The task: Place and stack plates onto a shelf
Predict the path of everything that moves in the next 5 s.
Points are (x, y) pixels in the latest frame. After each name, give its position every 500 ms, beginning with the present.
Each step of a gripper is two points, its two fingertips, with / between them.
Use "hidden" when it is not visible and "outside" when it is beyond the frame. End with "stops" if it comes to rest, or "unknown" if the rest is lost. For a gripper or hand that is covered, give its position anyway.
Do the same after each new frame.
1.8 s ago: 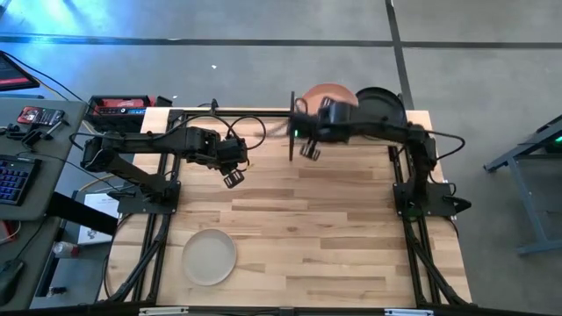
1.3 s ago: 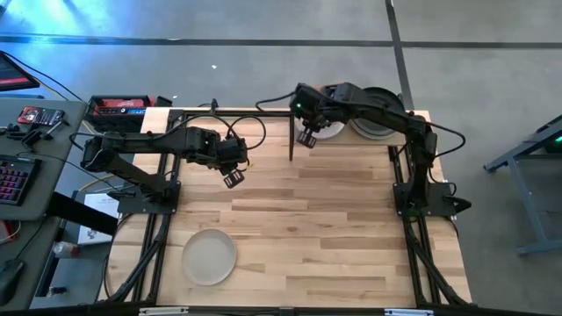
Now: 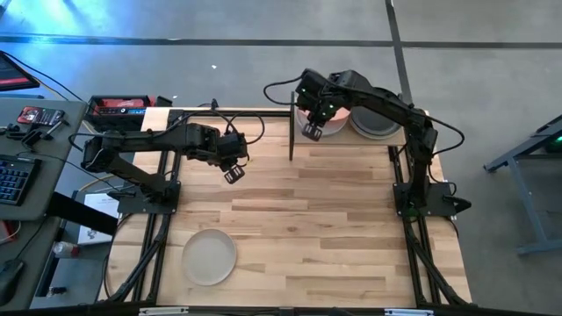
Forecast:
light grey plate: (209, 256) (209, 256) (209, 256) (209, 256) (209, 256) (209, 256) (209, 256) (209, 256) (208, 256) (213, 253) (235, 228)
robot's left gripper: (230, 155)/(232, 159) (230, 155)/(232, 159) (230, 155)/(232, 159) (230, 155)/(232, 159) (228, 167)/(230, 171) (218, 194)/(219, 199) (213, 221)/(213, 225) (208, 226)/(208, 230) (210, 229)/(211, 232) (212, 231)/(212, 231) (227, 204)/(227, 204)
robot's right gripper: (312, 120)/(312, 120) (314, 120)/(314, 120) (313, 123)/(313, 123) (312, 125)/(314, 120) (309, 140)/(312, 135) (306, 159)/(309, 154) (303, 181)/(307, 176) (304, 194)/(307, 188) (304, 195)/(307, 189) (304, 194)/(307, 188) (298, 185)/(302, 178)

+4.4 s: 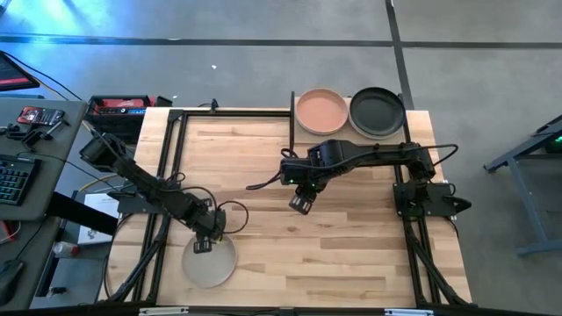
light grey plate: (209, 258) (231, 233) (250, 210) (269, 188) (278, 177) (280, 176) (295, 169) (313, 138) (324, 106) stops
robot's left gripper: (211, 232)/(211, 232) (224, 212)/(224, 212) (242, 172)/(242, 172) (257, 159)/(257, 159) (262, 155)/(262, 155) (262, 151)/(263, 152) (267, 146)/(270, 150) (265, 141)/(268, 145) (263, 136)/(266, 140) (261, 131)/(264, 135) (260, 132)/(264, 136)
robot's right gripper: (304, 194)/(307, 188) (299, 187)/(303, 181) (289, 172)/(295, 164) (289, 161)/(295, 154) (291, 158)/(293, 156) (292, 155)/(293, 155) (304, 148)/(305, 148) (323, 119)/(323, 119) (341, 85)/(341, 85) (337, 91)/(337, 91) (337, 92)/(340, 90)

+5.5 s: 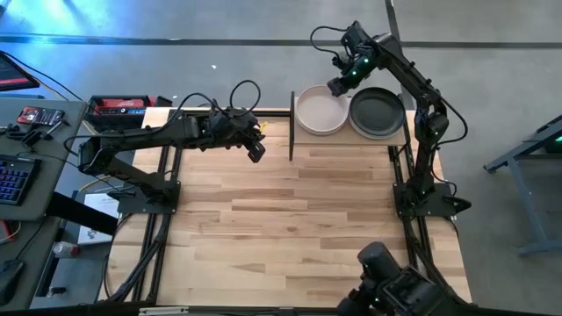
robot's left gripper: (261, 132)/(264, 136) (261, 132)/(264, 136) (259, 133)/(262, 137) (258, 134)/(262, 138) (258, 134)/(261, 138) (257, 135)/(260, 139) (256, 135)/(260, 139) (257, 141)/(260, 145) (256, 164)/(259, 169) (238, 174)/(239, 179) (223, 184)/(222, 189)
robot's right gripper: (333, 95)/(337, 92) (330, 103)/(335, 100) (329, 105)/(334, 102) (330, 107)/(334, 104) (319, 95)/(323, 92) (317, 98)/(321, 96) (319, 104)/(323, 102) (317, 104)/(322, 101) (290, 127)/(293, 122) (271, 145)/(273, 140) (251, 156)/(250, 149)

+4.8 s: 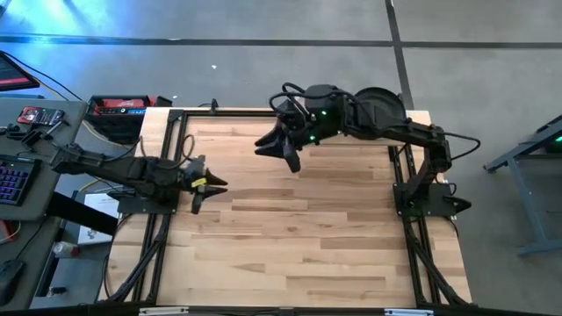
robot's left gripper: (229, 184)/(228, 189) (216, 181)/(215, 186) (220, 186)/(219, 191) stops
robot's right gripper: (258, 152)/(258, 146) (251, 166)/(249, 159) (259, 162)/(258, 155) (322, 136)/(322, 128) (358, 132)/(360, 126) (349, 158)/(350, 152) (349, 183)/(347, 177) (345, 185)/(345, 179) (345, 189)/(345, 185) stops

